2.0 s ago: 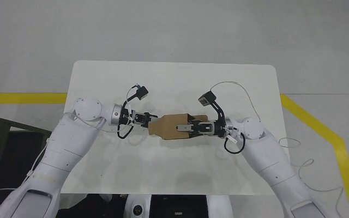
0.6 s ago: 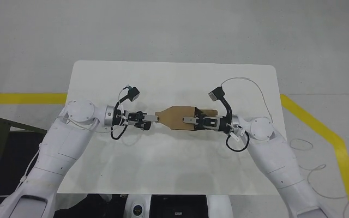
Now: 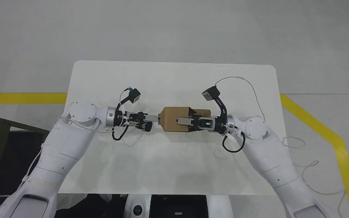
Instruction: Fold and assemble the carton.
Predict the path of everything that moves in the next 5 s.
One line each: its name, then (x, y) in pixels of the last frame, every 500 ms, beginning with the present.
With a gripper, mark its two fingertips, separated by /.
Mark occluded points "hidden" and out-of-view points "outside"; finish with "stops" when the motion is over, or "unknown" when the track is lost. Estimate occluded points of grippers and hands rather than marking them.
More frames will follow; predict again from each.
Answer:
brown cardboard carton: (181, 119) (176, 119) (175, 120) (177, 121) (173, 120) stops
robot's left gripper: (152, 125)/(159, 118) (155, 126)/(162, 119) (158, 126)/(164, 119) (148, 108)/(154, 107) (137, 99)/(146, 119) (137, 102)/(145, 129) (144, 110)/(148, 141) (149, 110)/(154, 142) (153, 105)/(158, 136) (157, 103)/(162, 134) (162, 105)/(165, 135)
robot's right gripper: (176, 121)/(176, 121) (171, 121)/(171, 121) (171, 121)/(171, 121) (171, 123)/(170, 123) (163, 119)/(163, 119) (164, 117)/(165, 118) (172, 117)/(174, 119) (182, 119)/(183, 119) (185, 133)/(186, 133) (182, 131)/(182, 131) (176, 128)/(176, 128)

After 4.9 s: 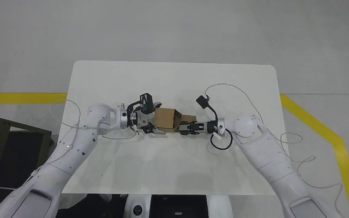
robot's right gripper: (178, 128)/(178, 128) (171, 126)/(171, 126) (175, 123)/(175, 123) (183, 117)/(183, 117) (180, 119)/(180, 119) (176, 123)/(176, 123) (168, 125)/(168, 125) (174, 121)/(174, 121) (189, 118)/(190, 119) (196, 122)/(199, 123) (191, 126)/(194, 128)

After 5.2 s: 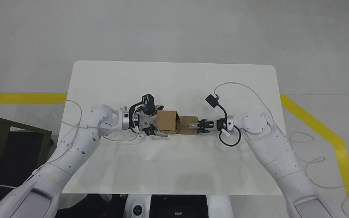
brown cardboard carton: (174, 123) (171, 123) (166, 124) stops
robot's left gripper: (163, 108)/(167, 138) (163, 108)/(167, 138) (163, 109)/(166, 139) (163, 110)/(166, 140) (162, 110)/(166, 140) (162, 111)/(165, 140) (163, 112)/(166, 141) (163, 112)/(166, 142) (162, 112)/(165, 141) (162, 110)/(166, 139) (149, 96)/(155, 125)
robot's right gripper: (187, 126)/(191, 128) (180, 124)/(183, 125) (175, 123)/(177, 125) (175, 126)/(177, 127) (176, 126)/(178, 127) (173, 125)/(175, 126) (172, 125)/(174, 125) (178, 123)/(180, 124) (174, 129)/(174, 129) (175, 126)/(175, 126) (183, 115)/(184, 115)

